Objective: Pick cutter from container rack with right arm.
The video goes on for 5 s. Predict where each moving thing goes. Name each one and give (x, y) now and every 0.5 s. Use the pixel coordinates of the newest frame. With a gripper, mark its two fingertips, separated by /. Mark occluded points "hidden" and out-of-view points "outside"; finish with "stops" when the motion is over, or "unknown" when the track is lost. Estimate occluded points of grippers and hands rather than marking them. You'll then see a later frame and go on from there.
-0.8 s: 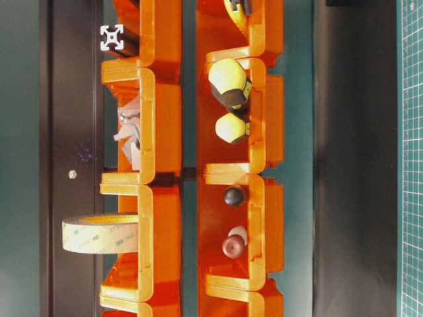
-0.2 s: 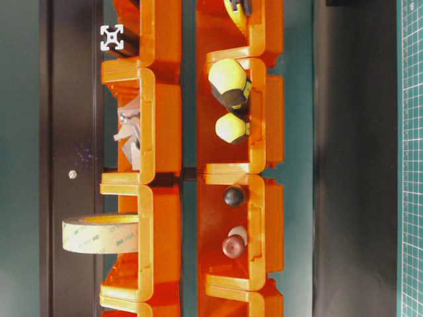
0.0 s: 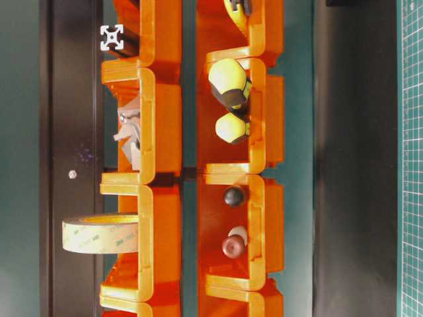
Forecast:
yellow and black cutter: (238, 12) (238, 12) (238, 12) (238, 12) (238, 12) (238, 12) (238, 12) (238, 12) (238, 12) (236, 11) (233, 2)
black robot gripper: outside outside outside outside outside outside (210, 7)/(258, 4) (212, 10)/(253, 9) (213, 9)/(248, 10) (219, 4)/(242, 7) outside

